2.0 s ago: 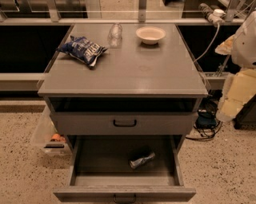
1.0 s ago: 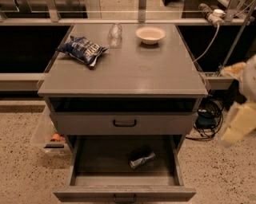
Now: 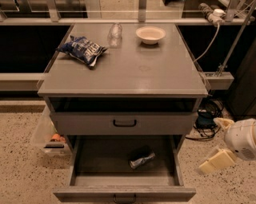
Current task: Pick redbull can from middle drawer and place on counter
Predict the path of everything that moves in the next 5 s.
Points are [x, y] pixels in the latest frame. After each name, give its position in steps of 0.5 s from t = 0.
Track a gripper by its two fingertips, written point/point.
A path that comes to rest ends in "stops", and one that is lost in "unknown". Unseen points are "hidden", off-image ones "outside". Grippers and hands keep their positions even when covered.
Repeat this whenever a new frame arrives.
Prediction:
robot gripper: [214, 120]/[197, 171] [213, 125]/[196, 175] [207, 140]/[191, 183] [195, 149]/[181, 186] [187, 153]/[176, 189] [182, 152]/[172, 186] [170, 145]/[162, 181] [162, 142]/[156, 179] [162, 142]/[156, 179] [162, 148]/[154, 190] [161, 152]/[151, 194]

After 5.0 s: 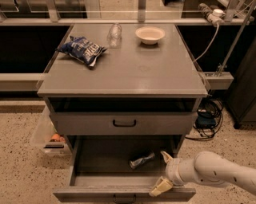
redbull can: [142, 159] [142, 159] [142, 159] [142, 159] [142, 159] [142, 159] [142, 159] [142, 159] [142, 161] [142, 164] [142, 165]
robot gripper: [161, 152]/[151, 194] [158, 149]/[148, 190] [156, 146]/[146, 186] [149, 142]/[142, 181] [147, 141]/[140, 179] [146, 140]/[139, 177] [143, 140]/[136, 177] [139, 145]/[135, 181] [136, 150]/[133, 180] [134, 155]/[131, 175] [134, 157]/[132, 173]

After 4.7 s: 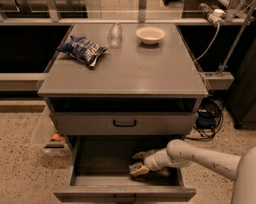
redbull can: [142, 165] [142, 166] [143, 166] [148, 167] [160, 170] [166, 168] [170, 157] [173, 142] [173, 124] [174, 113] [174, 103]
robot gripper: [133, 157]/[131, 173] [134, 157]/[132, 173] [135, 158]/[134, 172] [140, 159]/[138, 173] [152, 161]/[150, 177] [157, 158]/[154, 174] [161, 148]/[158, 165] [163, 133]/[161, 150] [162, 115]/[163, 135] [162, 104]/[164, 125] [162, 94]/[165, 115]

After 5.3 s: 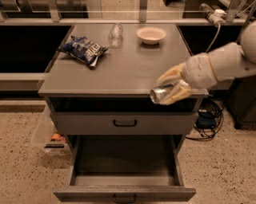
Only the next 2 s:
redbull can: [168, 92] [156, 79] [149, 64] [150, 58] [149, 57]
robot gripper: [157, 83]/[160, 103] [145, 72]/[150, 89] [138, 57]/[143, 74] [139, 50]/[145, 68] [138, 50]/[143, 66]

